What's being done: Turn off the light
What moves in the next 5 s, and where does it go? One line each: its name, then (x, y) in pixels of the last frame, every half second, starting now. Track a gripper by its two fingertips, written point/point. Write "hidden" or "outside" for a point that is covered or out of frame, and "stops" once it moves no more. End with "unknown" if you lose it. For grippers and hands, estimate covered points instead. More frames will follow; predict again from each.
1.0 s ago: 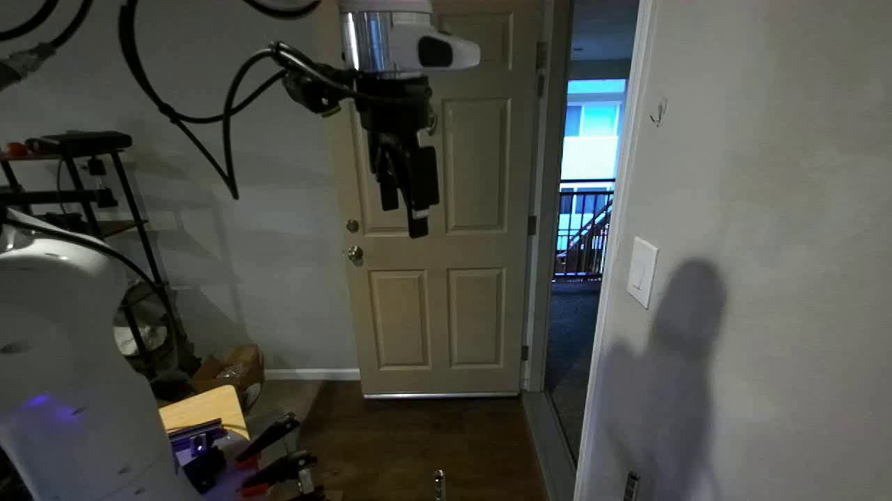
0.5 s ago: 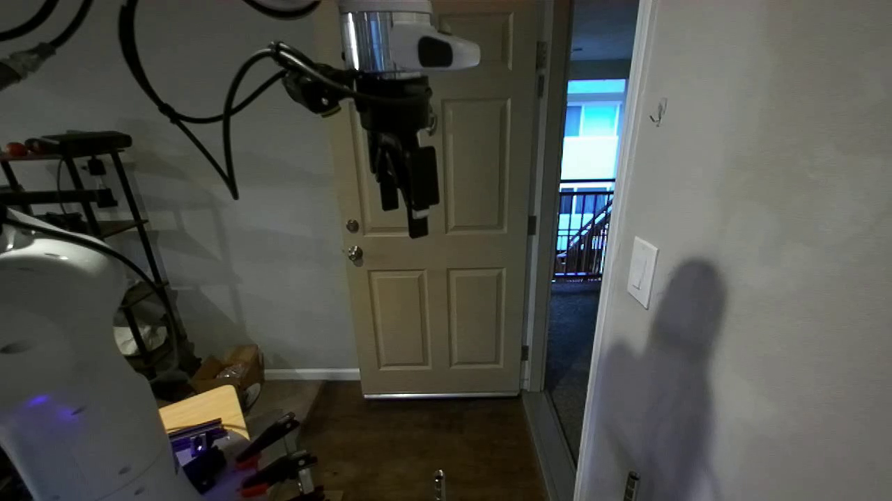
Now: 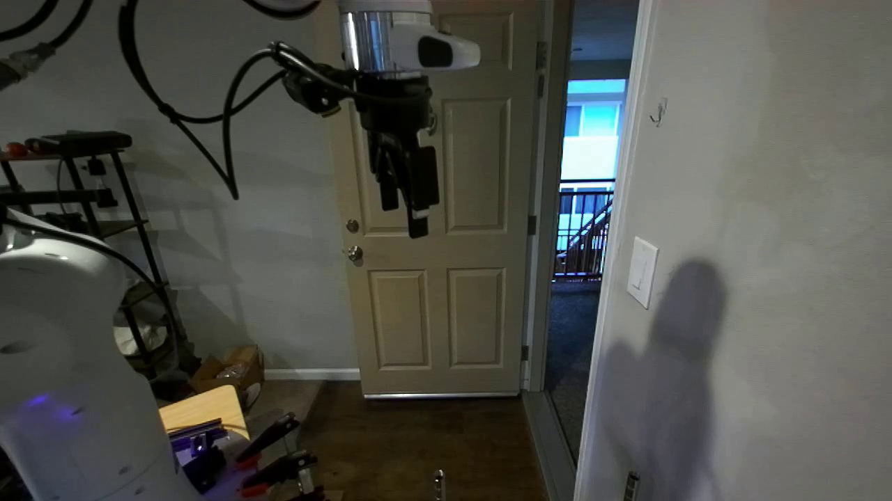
gripper: (417, 236)/(393, 212) (417, 236)/(393, 212) (417, 236)/(393, 212) (418, 242)/(394, 218) (442, 270)/(425, 257) (476, 277)/(474, 275) (518, 275)/(516, 274) (542, 277)/(540, 276) (569, 274)/(568, 274) (583, 282)/(581, 281) (587, 289)/(585, 288)

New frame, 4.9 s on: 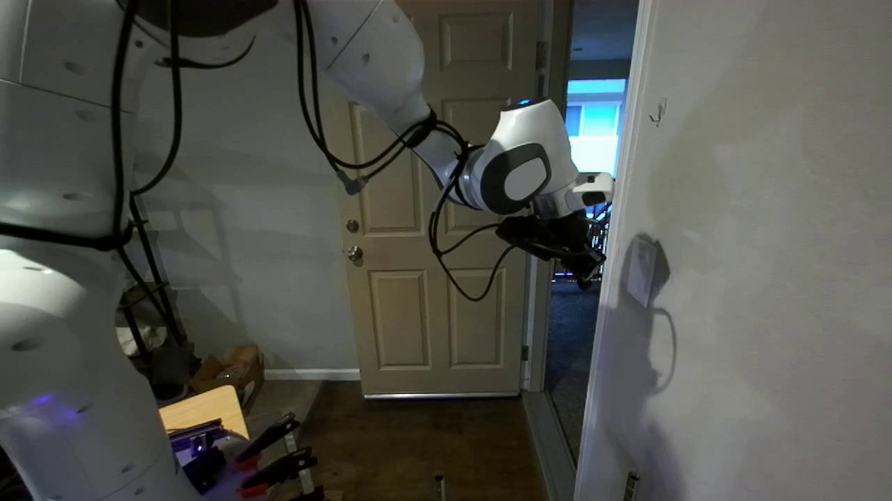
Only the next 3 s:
gripper: (587, 288)/(585, 287) (587, 289)/(585, 288) (588, 286)/(587, 285) (608, 287)/(606, 287) (615, 284)/(613, 283) (631, 288)/(630, 287) (632, 289)/(631, 288)

